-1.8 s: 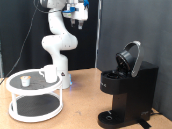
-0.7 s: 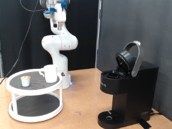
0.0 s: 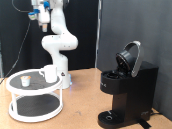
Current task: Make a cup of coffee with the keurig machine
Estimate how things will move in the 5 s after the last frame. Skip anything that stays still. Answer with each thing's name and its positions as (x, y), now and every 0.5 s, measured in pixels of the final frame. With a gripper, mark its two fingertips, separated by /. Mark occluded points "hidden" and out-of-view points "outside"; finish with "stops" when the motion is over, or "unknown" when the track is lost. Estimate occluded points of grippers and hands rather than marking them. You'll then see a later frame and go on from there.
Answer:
white coffee pod with orange rim: (26, 81) (26, 81) (26, 81) (26, 81) (26, 81) (26, 81) (26, 81) (26, 81) (26, 81) (26, 81) (26, 76)
gripper: (41, 29)/(43, 31) (29, 30)/(31, 33) (28, 34)/(30, 36) (26, 46)/(27, 49) (24, 57)/(26, 61) (24, 65)/(25, 69) (24, 72)/(25, 77) (23, 75)/(25, 80) (23, 77)/(25, 82) (24, 78)/(24, 80) (24, 75)/(25, 77)

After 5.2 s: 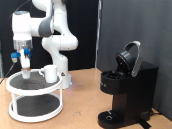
white coffee pod with orange rim: (26, 73) (35, 66) (45, 58) (51, 56) (69, 45) (76, 43) (90, 39) (100, 40) (105, 45) (108, 50) (109, 57)
gripper: (24, 70)/(25, 72) (26, 65)/(26, 67) (41, 57)/(42, 57) (49, 54)/(50, 55) (66, 45)/(67, 45) (72, 41)/(73, 42) (86, 39)/(88, 39) (98, 39)/(100, 40) (100, 41)/(102, 42) (106, 50)/(109, 51) (108, 58)/(111, 59)

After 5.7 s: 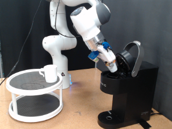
white coffee pod with orange rim: (112, 66) (110, 70) (110, 71) (112, 72) (112, 72) (112, 73) (113, 74) stops
gripper: (108, 64)/(111, 66) (106, 68)/(108, 70) (106, 69)/(108, 71) (106, 68)/(110, 70) (106, 65)/(112, 70) (106, 64)/(112, 68) (106, 64)/(113, 68) (106, 65)/(113, 70) (108, 64)/(114, 67) (105, 60)/(110, 62) (109, 46)/(114, 47)

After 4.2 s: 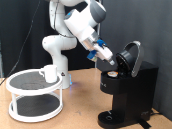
gripper: (106, 62)/(112, 64) (106, 56)/(111, 58) (110, 41)/(116, 41) (112, 34)/(118, 34) (125, 29)/(132, 28) (134, 30)/(143, 30) (139, 30)/(148, 31) (144, 33)/(155, 35) (143, 37)/(154, 39) (144, 40)/(148, 41) (142, 42)/(142, 42)

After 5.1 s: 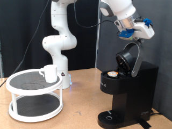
black Keurig lid with silver handle: (130, 59) (129, 59) (127, 59) (123, 61) (120, 65) (118, 68) (118, 70) stops
gripper: (141, 42)/(141, 42) (137, 42)/(137, 42) (133, 42)/(133, 42) (122, 44)/(122, 44) (113, 49)/(113, 49) (107, 55)/(107, 55) (108, 67)/(108, 67) (109, 67)/(109, 67) (112, 66)/(112, 66) (113, 62)/(113, 62) (112, 59)/(112, 59)

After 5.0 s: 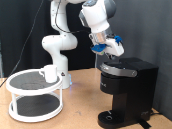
gripper: (112, 59)/(112, 59) (111, 61)/(111, 61) (111, 64)/(111, 64) (112, 64)/(112, 64) (116, 60)/(116, 60) (116, 58)/(116, 58) (116, 58)/(116, 58) (115, 60)/(115, 60) (114, 61)/(114, 61) (113, 62)/(113, 62) (114, 64)/(114, 64)

